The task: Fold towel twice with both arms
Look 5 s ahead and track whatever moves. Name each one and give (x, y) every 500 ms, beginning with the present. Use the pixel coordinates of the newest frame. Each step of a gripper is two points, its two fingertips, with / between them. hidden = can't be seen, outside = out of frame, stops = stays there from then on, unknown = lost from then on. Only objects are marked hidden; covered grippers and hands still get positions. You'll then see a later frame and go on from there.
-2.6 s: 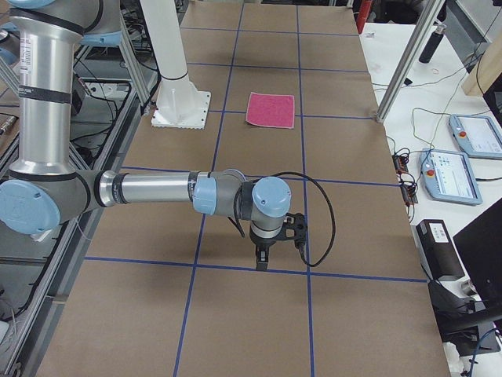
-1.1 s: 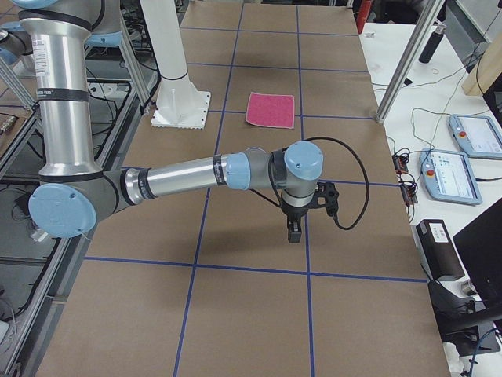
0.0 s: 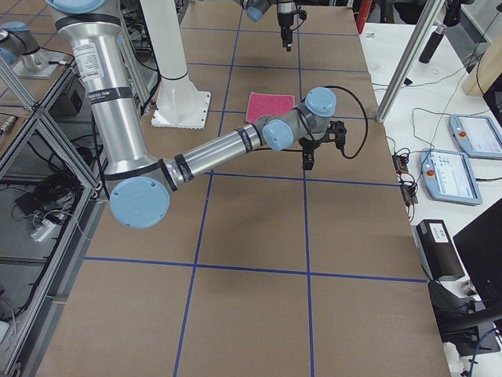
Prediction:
robot's left gripper: (284, 46)/(287, 50) (269, 64)/(274, 67) (254, 82)/(259, 86) (252, 89)/(257, 93) (251, 90)/(256, 95) (251, 92)/(255, 96) (252, 94)/(253, 96) stops
robot's right gripper: (304, 145)/(305, 167) (293, 129)/(291, 150) (286, 122)/(283, 141) (283, 118)/(280, 137) (282, 117)/(280, 135) (282, 116)/(280, 135) (282, 116)/(280, 135) (281, 112)/(277, 130) (268, 105)/(263, 121) (254, 108)/(249, 123) (252, 112)/(247, 126)

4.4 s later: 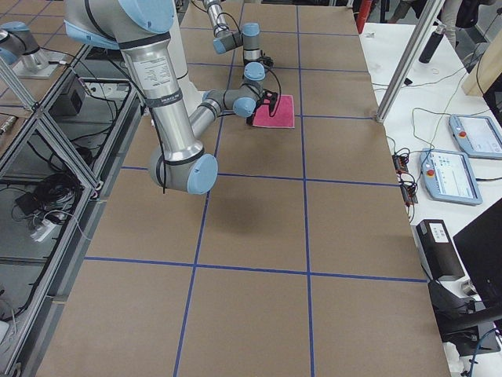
pink and grey towel: (271, 110) (271, 110) (271, 110) (271, 110) (271, 110) (273, 110) (277, 109) (279, 109) stops
robot's left gripper: (253, 96)/(253, 96) (253, 96)/(253, 96) (253, 96)/(253, 96) (253, 96)/(253, 96) (253, 96)/(253, 96) (257, 93)/(257, 93) (266, 90)/(266, 90) (273, 89)/(273, 89) (279, 89)/(279, 89) (282, 90)/(282, 90) (284, 92)/(284, 92)
robot's right gripper: (256, 107)/(251, 122) (252, 111)/(247, 126) (252, 114)/(247, 127) (250, 119)/(247, 126) (248, 122)/(248, 123) (253, 121)/(253, 121) (265, 113)/(265, 113) (273, 114)/(272, 114) (281, 112)/(281, 112) (285, 114)/(285, 115) (286, 113)/(286, 114)

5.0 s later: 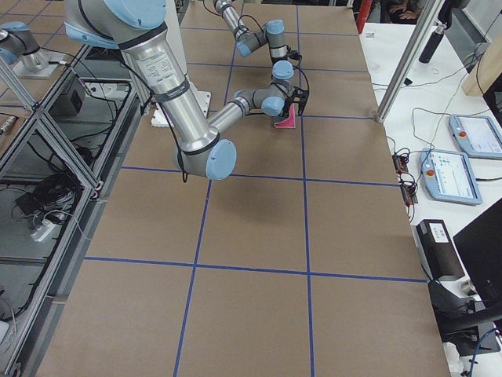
robot's left gripper: (283, 92)/(284, 92) (285, 92)/(285, 92) (285, 92)/(285, 92) (285, 91)/(287, 92) (283, 87)/(291, 91) (283, 91)/(292, 94) (283, 94)/(292, 98) (286, 98)/(295, 102) (290, 103)/(300, 107) (293, 105)/(302, 109) (302, 98)/(312, 101)
robot's right gripper: (286, 113)/(286, 114) (287, 116)/(287, 116) (287, 116)/(287, 117) (289, 113)/(287, 117) (294, 107)/(288, 121) (302, 109)/(295, 125) (307, 114)/(301, 131) (310, 118)/(304, 135) (311, 122)/(305, 139) (311, 122)/(305, 139) (302, 120)/(295, 137)

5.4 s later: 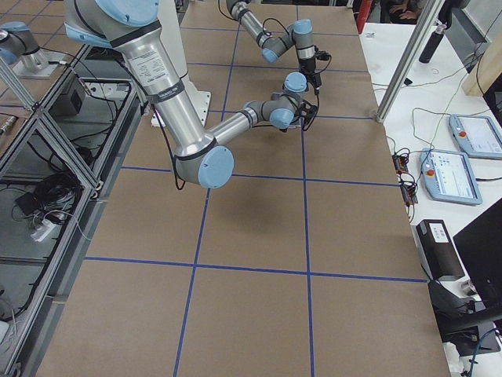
pink and grey towel: (286, 111) (286, 111) (286, 111) (286, 111) (287, 111) (284, 111) (274, 109) (259, 105) (259, 103) stops
robot's left gripper: (307, 90)/(316, 93) (306, 83)/(315, 86) (306, 82)/(316, 85) stops
robot's right gripper: (293, 115)/(285, 130) (288, 111)/(279, 124) (283, 114)/(274, 126) (283, 116)/(274, 128) (281, 120)/(277, 125) (278, 119)/(278, 119) (264, 107)/(264, 107) (242, 95)/(242, 95) (243, 88)/(243, 89) (244, 84)/(244, 85) (249, 72)/(244, 83)

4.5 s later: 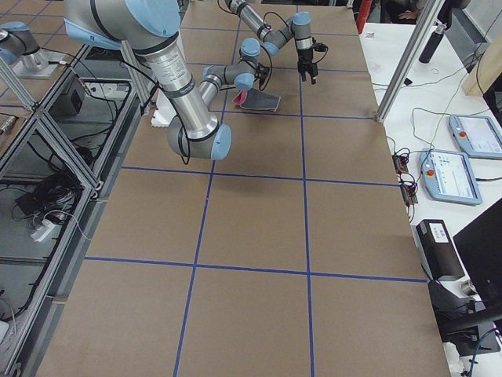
robot's left gripper: (304, 80)/(313, 83) (305, 79)/(314, 81) (307, 70)/(316, 71) (291, 62)/(298, 63) (258, 71)/(265, 73) (237, 82)/(242, 86) (234, 87)/(238, 91) (234, 89)/(237, 92) stops
robot's right gripper: (245, 84)/(244, 85) (249, 71)/(244, 83) (264, 78)/(257, 94) (284, 92)/(278, 109) (290, 102)/(285, 119) stops

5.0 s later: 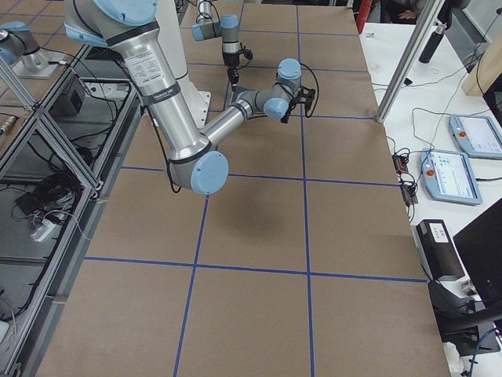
robot's left gripper: (234, 90)/(234, 90) (247, 86)/(247, 86) (266, 90)/(266, 90) (276, 92)/(276, 92) (279, 93)/(279, 93) (283, 90)/(283, 90) (287, 86)/(290, 87) (287, 79)/(296, 82) (280, 83)/(291, 87) (276, 87)/(287, 91) (279, 91)/(289, 95)

